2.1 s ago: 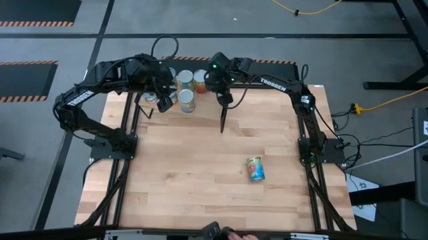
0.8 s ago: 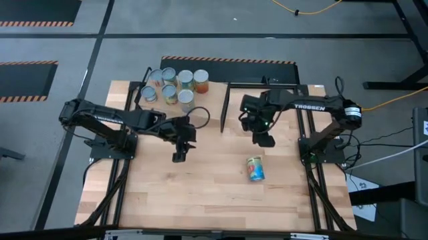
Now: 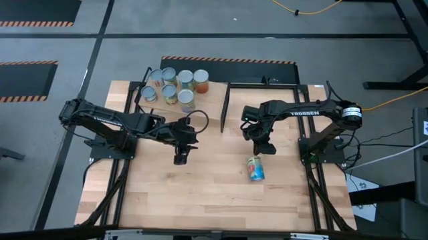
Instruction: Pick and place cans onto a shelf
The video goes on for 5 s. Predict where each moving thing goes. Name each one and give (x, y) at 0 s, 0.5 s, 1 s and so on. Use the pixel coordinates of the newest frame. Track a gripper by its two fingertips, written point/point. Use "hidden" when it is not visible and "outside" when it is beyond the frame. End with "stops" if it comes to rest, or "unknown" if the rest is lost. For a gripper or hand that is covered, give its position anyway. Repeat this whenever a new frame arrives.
blue and green labeled can: (255, 169) (254, 169) (254, 169) (255, 169) (255, 170) (255, 170) (255, 170) (255, 172) (249, 165) (233, 144) (233, 145)
robot's right gripper: (255, 156)/(255, 154) (255, 152)/(254, 149) (255, 155)/(253, 151) (254, 160)/(253, 156) (255, 163)/(253, 160) (255, 163)/(254, 160) (255, 163)/(254, 161) (254, 162)/(254, 162) (248, 155)/(248, 155) (237, 143)/(237, 143) (237, 148)/(237, 148)

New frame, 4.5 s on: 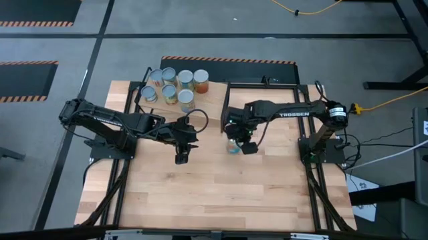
robot's right gripper: (237, 143)/(237, 143) (237, 148)/(237, 148) (237, 149)/(237, 148) (237, 149)/(237, 148) (232, 147)/(232, 145) (230, 145)/(230, 144) (230, 145)/(230, 144) (231, 138)/(231, 137) (231, 144)/(231, 139) (233, 150)/(234, 134) (234, 151)/(235, 135)

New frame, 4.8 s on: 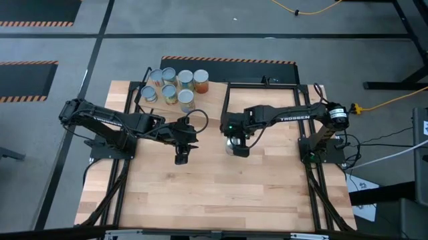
blue and green labeled can: (233, 145) (233, 145) (233, 145) (233, 145) (233, 145) (230, 140) (219, 117) (211, 97) (210, 96) (209, 99) (210, 101)
robot's left gripper: (199, 142)/(199, 147) (199, 142)/(199, 147) (199, 142)/(199, 147) (199, 142)/(199, 147) (199, 142)/(199, 147) (199, 142)/(199, 147) (199, 140)/(198, 145) (201, 137)/(201, 143) (187, 124)/(187, 130) (172, 125)/(172, 131) (165, 127)/(165, 133)
robot's right gripper: (234, 150)/(235, 134) (235, 153)/(235, 137) (234, 153)/(237, 137) (233, 151)/(236, 136) (232, 149)/(234, 137) (230, 146)/(232, 133) (222, 126)/(224, 111) (214, 98)/(218, 83) (210, 100)/(214, 86) (210, 102)/(213, 89) (210, 103)/(213, 90)

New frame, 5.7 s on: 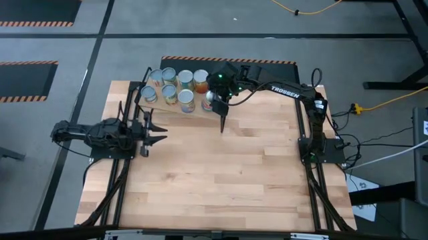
robot's right gripper: (211, 105)/(214, 92) (211, 105)/(214, 92) (211, 105)/(214, 92) (211, 105)/(214, 92) (210, 105)/(213, 92) (210, 106)/(213, 93) (210, 107)/(213, 91) (210, 107)/(213, 91) (219, 100)/(222, 83) (244, 105)/(250, 87) (260, 119)/(267, 104)

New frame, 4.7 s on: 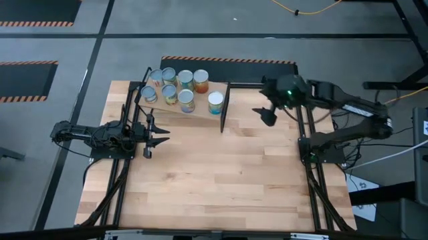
robot's right gripper: (252, 110)/(259, 93) (260, 124)/(266, 110) (257, 131)/(261, 117) (259, 134)/(262, 120) (263, 138)/(263, 122) (268, 136)/(268, 120) (267, 133)/(270, 117) (268, 131)/(269, 119) (268, 126)/(269, 124) stops

